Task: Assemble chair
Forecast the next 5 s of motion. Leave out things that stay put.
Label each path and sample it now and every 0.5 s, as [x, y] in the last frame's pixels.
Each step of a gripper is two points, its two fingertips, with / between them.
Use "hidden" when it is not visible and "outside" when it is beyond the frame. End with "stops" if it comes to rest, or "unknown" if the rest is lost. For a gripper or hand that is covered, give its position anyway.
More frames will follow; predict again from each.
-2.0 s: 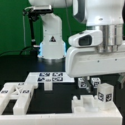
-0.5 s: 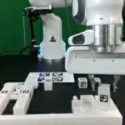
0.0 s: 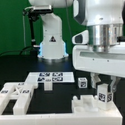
white chair leg: [105, 97] [104, 97] [105, 97] [105, 97] [104, 97] [102, 97] [103, 98] [108, 97] [110, 97] [107, 98] [106, 98]
white chair seat: [91, 106] [91, 106] [91, 106] [91, 106] [90, 106] [90, 105] [90, 106] [90, 104] [90, 103] [90, 105] [91, 106]
gripper: [101, 89]/[110, 91] [101, 88]/[112, 92] [96, 87]/[117, 91] [92, 89]/[117, 89] [92, 91]/[116, 89] [95, 91]/[113, 89] [99, 91]/[110, 90] [102, 90]/[113, 90] [110, 89]/[119, 91] [105, 89]/outside [100, 89]/outside

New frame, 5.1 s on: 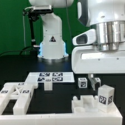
gripper: [100, 90]/outside [97, 92]/[122, 90] [96, 93]/[119, 90] [96, 92]/[117, 88] [98, 95]/[113, 89] [100, 95]/[108, 92] [101, 95]/[108, 93] [100, 94]/[111, 94] [100, 94]/[111, 95] [102, 93]/[110, 96] [101, 92]/[111, 97]

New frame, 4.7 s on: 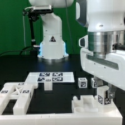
gripper: [102, 93]/[109, 96] [97, 91]/[114, 98] [94, 92]/[117, 97] [93, 95]/[118, 94] [98, 95]/[113, 93] [100, 95]/[111, 94] [99, 94]/[110, 95] [101, 92]/[108, 96] [98, 91]/[112, 97] [94, 92]/[116, 97] [93, 93]/[118, 94]

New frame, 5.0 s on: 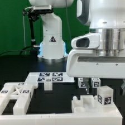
white chair leg: [105, 99] [105, 99] [104, 99] [100, 99] [93, 99] stops
white chair seat: [91, 106] [91, 106] [91, 105] [88, 105] [82, 104] stops
gripper: [93, 93]/[118, 94] [94, 94]/[115, 93] [99, 94]/[110, 94] [95, 93]/[107, 94] [87, 91]/[99, 94] [69, 73]/[93, 75] [61, 70]/[85, 72] [40, 75]/[61, 76] [40, 80]/[60, 81] [34, 83]/[54, 84] [38, 85]/[57, 85]

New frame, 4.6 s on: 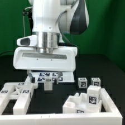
white chair leg: [48, 84] [48, 84] [48, 84] [48, 84] [48, 84] hidden hidden hidden hidden [50, 75] [51, 73]
gripper: [34, 83]/[54, 84] [38, 85]/[57, 85] [39, 84]/[58, 83] [38, 85]/[56, 84] [38, 85]/[56, 84] [39, 86]/[56, 86] [39, 86]/[55, 86] [43, 86]/[51, 86] [46, 80]/[54, 80] [45, 76]/[53, 76] [48, 70]/[57, 70]

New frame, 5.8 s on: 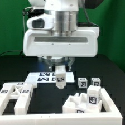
white chair leg: [61, 77] [63, 78] [66, 82] [70, 87] [71, 90] [71, 93] [71, 94] [69, 94] stops
gripper: [54, 71]/[64, 71] [58, 71]/[68, 71] [58, 71]/[68, 71] [65, 76]/[75, 76] [65, 79]/[76, 80] [66, 82]/[76, 82] [65, 84]/[76, 84] [60, 84]/[81, 84] [56, 78]/[80, 79] [57, 78]/[80, 78] [56, 81]/[79, 80]

